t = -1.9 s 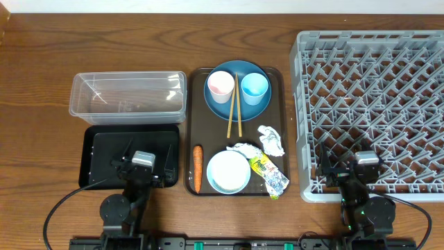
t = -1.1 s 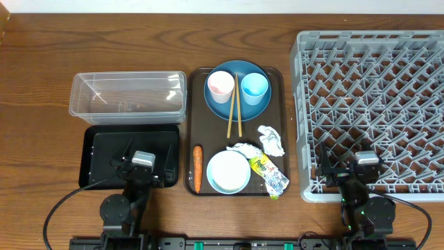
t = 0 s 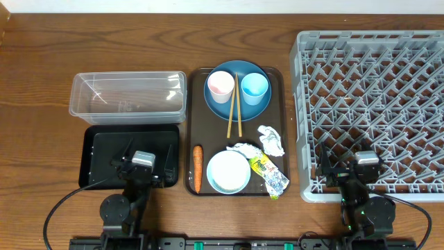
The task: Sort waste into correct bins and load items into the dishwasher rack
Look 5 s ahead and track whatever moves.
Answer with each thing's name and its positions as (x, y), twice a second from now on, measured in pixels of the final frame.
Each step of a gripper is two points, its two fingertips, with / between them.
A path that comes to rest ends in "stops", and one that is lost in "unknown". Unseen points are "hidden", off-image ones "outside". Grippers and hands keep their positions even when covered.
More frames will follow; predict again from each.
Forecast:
robot's left gripper: (135, 137)/(172, 146) (135, 137)/(172, 146) (135, 137)/(172, 146) (135, 137)/(172, 146) (143, 138)/(179, 149) (145, 144)/(181, 157) (150, 130)/(185, 139) (158, 140)/(190, 145) (153, 144)/(186, 144) (162, 144)/(196, 145) (196, 146)/(231, 154)

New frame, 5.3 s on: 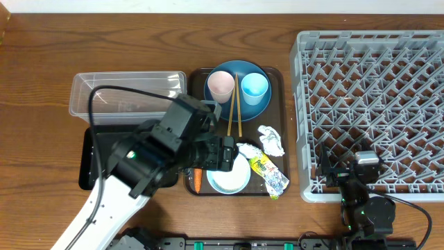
small crumpled white tissue: (245, 150) (245, 150) (245, 150) hidden hidden hidden hidden hidden hidden hidden (117, 114)
robot's left gripper: (207, 147)/(238, 152) (230, 152)/(232, 152) (237, 149)/(252, 152) (254, 155)/(269, 156) (249, 150)/(265, 147) (249, 152)/(257, 151) (256, 144)/(257, 144) (243, 120)/(244, 120) (157, 89)/(158, 89) (123, 102)/(124, 101) (119, 98)/(140, 84)

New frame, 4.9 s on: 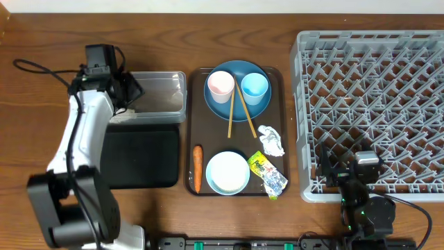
wooden chopstick: (245, 108) (245, 108) hidden (245, 108) (245, 108) (245, 108) (244, 107) (244, 107) (243, 107) (236, 106) (236, 106)
robot's left gripper: (115, 104)/(134, 90) (190, 104)/(211, 100) (272, 128)/(273, 128) (261, 132)/(262, 133) (256, 125)/(257, 125) (258, 129)/(258, 130) (258, 131)/(258, 131) (260, 134)/(261, 134) (252, 140)/(253, 140) (240, 130)/(244, 130) (262, 135)/(278, 134)

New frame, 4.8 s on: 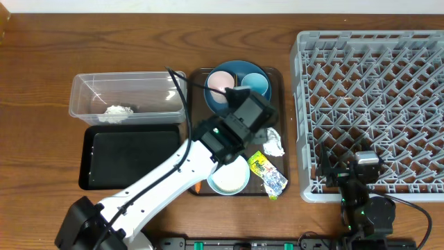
large crumpled white tissue: (271, 142) hidden hidden hidden hidden hidden hidden (142, 106) stops
robot's left gripper: (251, 126)/(261, 126) (268, 146)/(283, 146) (269, 150)/(275, 151) (273, 149)/(274, 149) (261, 124)/(262, 124) (181, 92)/(182, 92) (146, 98)/(147, 97) (139, 98)/(157, 87) (202, 144)/(225, 142) (258, 171)/(281, 174) (259, 183)/(280, 185)

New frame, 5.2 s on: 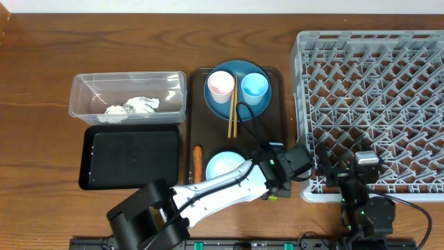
yellow and silver snack wrapper: (268, 174) (268, 174) (268, 174) (263, 161) (231, 102) hidden hidden hidden (158, 86) stops
robot's left gripper: (262, 185)/(282, 188) (265, 189)/(284, 193) (268, 191)/(275, 192) (277, 186)/(277, 186) (242, 128)/(243, 128) (164, 92)/(165, 91) (156, 101)/(159, 100) (148, 107)/(171, 99) (152, 109)/(177, 99) (154, 162)/(180, 151) (185, 139)/(211, 134)

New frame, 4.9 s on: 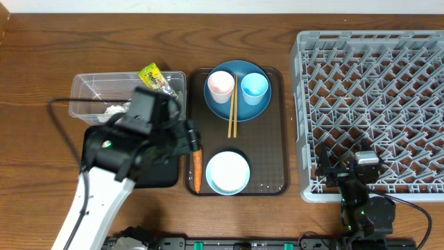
robot's left gripper: (175, 142)/(201, 136) (206, 128)/(231, 127) (211, 137)/(236, 138) (209, 142)/(235, 144) (209, 126)/(237, 129) (231, 141)/(258, 148) (230, 143)/(257, 149) (231, 163)/(253, 167) (248, 178)/(265, 182) (244, 177)/(256, 179) (243, 176)/(253, 178)

